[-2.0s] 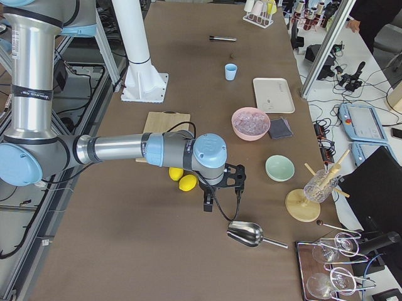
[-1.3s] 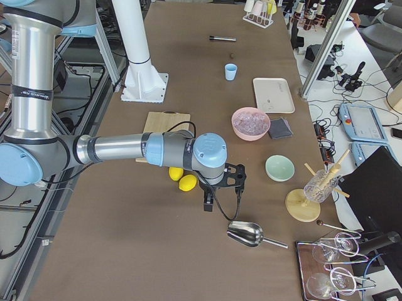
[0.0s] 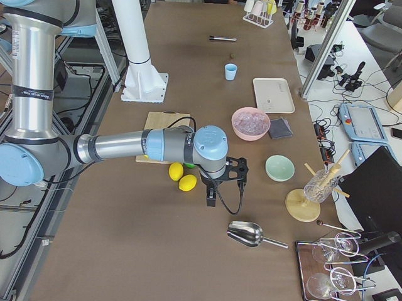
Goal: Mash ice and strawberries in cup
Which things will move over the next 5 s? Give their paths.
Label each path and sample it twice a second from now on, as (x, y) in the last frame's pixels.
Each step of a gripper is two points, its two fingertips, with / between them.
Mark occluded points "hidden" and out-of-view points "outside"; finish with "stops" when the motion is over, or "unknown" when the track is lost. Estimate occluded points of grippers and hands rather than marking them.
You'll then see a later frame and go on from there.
robot's right gripper: (214, 178)/(213, 201) (215, 177)/(214, 200) (229, 160)/(233, 181) (239, 135)/(250, 150) (237, 126)/(250, 136) (239, 122)/(252, 130) (243, 120)/(256, 127) (245, 122)/(255, 129) (246, 124)/(256, 131) (244, 126)/(252, 131) (244, 128)/(249, 131)

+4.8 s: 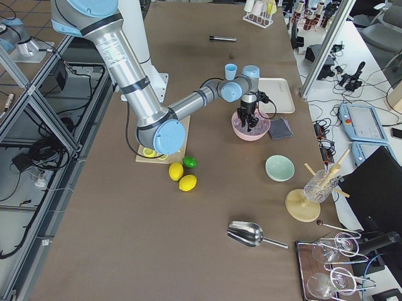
clear ice cube: (246, 127) (247, 126) (247, 119) (245, 104) (240, 85) (235, 66) (232, 65) hidden hidden hidden hidden
robot's right gripper: (243, 127)/(250, 132) (245, 128)/(248, 130) (247, 116)/(249, 118) (244, 90)/(245, 93) (240, 69)/(240, 72) (237, 64)/(236, 66) (232, 64)/(232, 67) (232, 65)/(231, 67) (233, 65)/(232, 68) (233, 60)/(232, 68) (236, 71)/(238, 81)

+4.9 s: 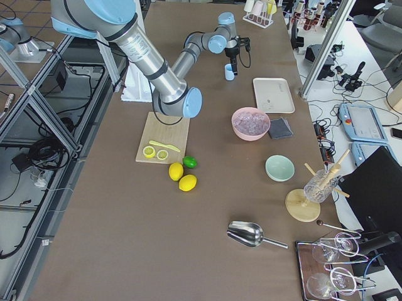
robot's right gripper: (235, 67)/(237, 77) (243, 94)/(248, 104) (249, 111)/(254, 121) (248, 121)/(257, 128) (248, 125)/(257, 130) (251, 127)/(255, 130) (251, 126)/(255, 129) (253, 119)/(257, 122) (251, 120)/(256, 124) (250, 121)/(257, 125) (252, 123)/(257, 127)

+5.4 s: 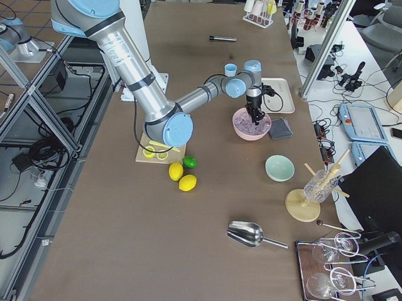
clear ice cube: (254, 124) (250, 107) (245, 88) (238, 67) (232, 65) hidden hidden hidden hidden hidden hidden
robot's right gripper: (254, 124)/(257, 125) (254, 117)/(257, 118) (248, 87)/(248, 90) (241, 64)/(240, 66) (234, 63)/(234, 65) (232, 62)/(231, 66) (234, 63)/(235, 72) (243, 87)/(247, 96) (249, 110)/(255, 117) (249, 122)/(256, 128) (249, 126)/(256, 131)

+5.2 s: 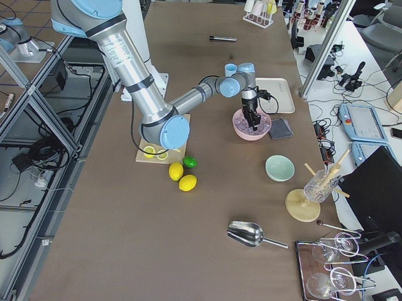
clear ice cube: (251, 129) (252, 120) (254, 111) (251, 97) (242, 79) (238, 75) (234, 72) (230, 69) hidden hidden hidden
robot's left gripper: outside outside outside outside outside outside outside outside outside (240, 10)/(238, 15) (239, 23)/(238, 29)
robot's right gripper: (250, 127)/(256, 131) (252, 127)/(255, 130) (256, 120)/(258, 122) (254, 97)/(255, 99) (243, 71)/(243, 73) (235, 62)/(235, 65) (233, 63)/(232, 66) (232, 60)/(231, 68) (233, 70)/(234, 81) (245, 92)/(248, 106) (250, 138)/(259, 158)

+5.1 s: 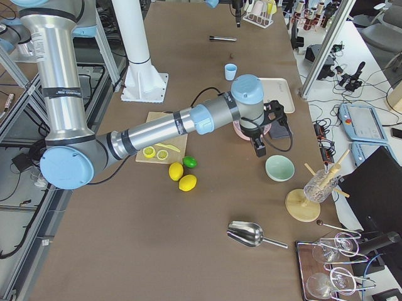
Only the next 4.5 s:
small red strawberry: (232, 56) (232, 56) (232, 56) (232, 56) (232, 56) (232, 56) (234, 55) (237, 55) (242, 52) (246, 51)
robot's left gripper: (238, 25)/(237, 31) (230, 42)/(228, 48) (229, 51)/(227, 57) (233, 51)/(231, 57) (235, 52)/(232, 57) (234, 53)/(232, 58) (233, 55)/(232, 58) (236, 55)/(235, 57) (245, 51)/(245, 53) (240, 56)/(240, 58)
robot's right gripper: (248, 148)/(258, 168) (225, 183)/(233, 206) (219, 188)/(225, 212) stops

